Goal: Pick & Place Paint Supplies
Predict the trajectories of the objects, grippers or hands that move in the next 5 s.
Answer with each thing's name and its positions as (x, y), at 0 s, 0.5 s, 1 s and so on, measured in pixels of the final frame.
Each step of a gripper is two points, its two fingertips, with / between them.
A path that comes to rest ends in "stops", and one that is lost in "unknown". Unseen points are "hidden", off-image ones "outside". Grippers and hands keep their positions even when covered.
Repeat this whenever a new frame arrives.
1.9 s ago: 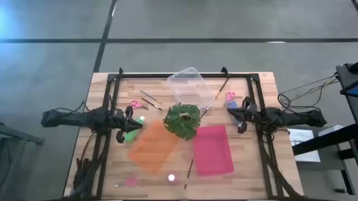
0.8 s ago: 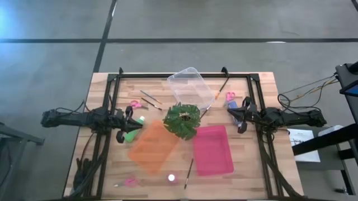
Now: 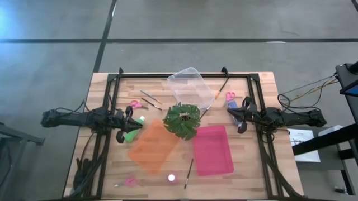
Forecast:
robot's left gripper: (142, 126)/(142, 128) (142, 126)/(142, 128) (142, 126)/(142, 128) (143, 124)/(142, 126) (139, 110)/(139, 111) (136, 103)/(135, 103) (129, 96)/(128, 97) (149, 102)/(148, 109) (159, 132)/(158, 141) (155, 160)/(150, 176) (169, 176)/(168, 191)
robot's right gripper: (227, 110)/(227, 109) (228, 109)/(228, 109) (231, 105)/(231, 105) (236, 99)/(236, 99) (256, 92)/(256, 92) (238, 98)/(238, 98) (234, 99)/(234, 99) (233, 102)/(233, 102) (234, 100)/(234, 100) (234, 101)/(234, 101) (237, 105)/(237, 105)

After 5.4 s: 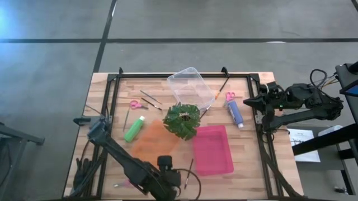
pink paint bottle: hidden hidden hidden hidden hidden hidden hidden (192, 83) (187, 87) (181, 90) (181, 90)
robot's left gripper: (174, 173)/(174, 188) (173, 172)/(173, 186) (174, 172)/(175, 185) (173, 174)/(174, 183) (173, 176)/(174, 182) (182, 157)/(184, 163) (190, 90)/(192, 95) (189, 71)/(190, 75) (185, 77)/(187, 81) (180, 82)/(182, 85) (181, 81)/(183, 84)
robot's right gripper: (243, 102)/(243, 102) (244, 101)/(244, 101) (244, 101)/(244, 101) (244, 101)/(244, 101) (244, 102)/(244, 102) (244, 102)/(244, 102) (244, 101)/(244, 101) (245, 92)/(245, 92) stops

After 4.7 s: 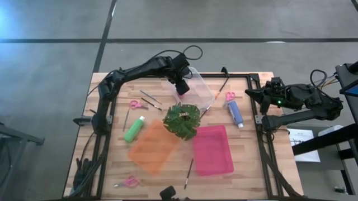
robot's left gripper: (181, 81)/(183, 84) (181, 81)/(183, 84) (178, 75)/(184, 82) (156, 85)/(161, 93) (134, 118)/(140, 125) (129, 128)/(135, 135) stops

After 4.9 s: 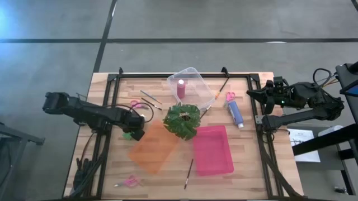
green paint bottle: (134, 127) (134, 125) (146, 116) (170, 107) (183, 102) (187, 99) (188, 98) (187, 98) (192, 96) (199, 93) (196, 86)
robot's left gripper: (129, 129)/(135, 134) (132, 127)/(137, 131) (144, 119)/(147, 124) (167, 110)/(168, 116) (181, 102)/(182, 110) (183, 100)/(184, 108) (183, 100)/(184, 107) (182, 99)/(184, 107) (177, 89)/(182, 104) (138, 72)/(149, 83) (137, 71)/(145, 79)
robot's right gripper: (246, 92)/(246, 92) (247, 91)/(247, 91) (240, 97)/(240, 97) (221, 94)/(221, 93) (210, 93)/(207, 84) (201, 95)/(197, 85) (196, 98)/(193, 88) (195, 96)/(194, 91) (196, 96)/(194, 91) (204, 90)/(204, 86) (199, 78)/(200, 75)

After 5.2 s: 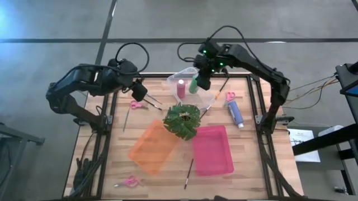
green paint bottle: (195, 83) (195, 86) (194, 90) stops
robot's left gripper: (137, 72)/(144, 78) (138, 72)/(144, 78) (138, 73)/(144, 79) (139, 74)/(145, 80) (139, 74)/(145, 80) (141, 77)/(147, 83) (142, 75)/(148, 81) (144, 74)/(150, 80) stops
robot's right gripper: (196, 79)/(197, 75) (195, 83)/(196, 80) (193, 86)/(193, 83) (192, 87)/(192, 84) (191, 86)/(193, 79) (211, 90)/(216, 83) (233, 109)/(239, 105) (236, 117)/(245, 114) (234, 121)/(242, 118) (231, 121)/(239, 118) (231, 120)/(238, 118)

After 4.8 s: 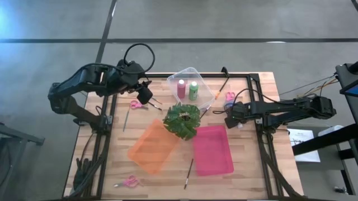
blue paint bottle: (233, 114) (233, 114) (234, 114) (235, 113) (233, 111) (241, 86) (250, 61) (247, 50) (238, 45) (231, 45) (225, 46)
robot's left gripper: (146, 74)/(152, 81) (146, 74)/(151, 81) (147, 75)/(152, 82) (147, 75)/(152, 82) (147, 76)/(152, 82) (159, 78)/(164, 84) (186, 67)/(187, 72) (203, 63)/(201, 68) (212, 60)/(208, 65) (213, 61)/(208, 67) (214, 63)/(208, 69)
robot's right gripper: (232, 120)/(238, 118) (229, 120)/(238, 117) (227, 113)/(236, 112) (228, 110)/(237, 109) (228, 110)/(233, 109) (231, 81)/(232, 80) (251, 55)/(250, 51) (241, 45)/(239, 39) (239, 41)/(236, 34) (231, 41)/(227, 34) (227, 42)/(223, 36)

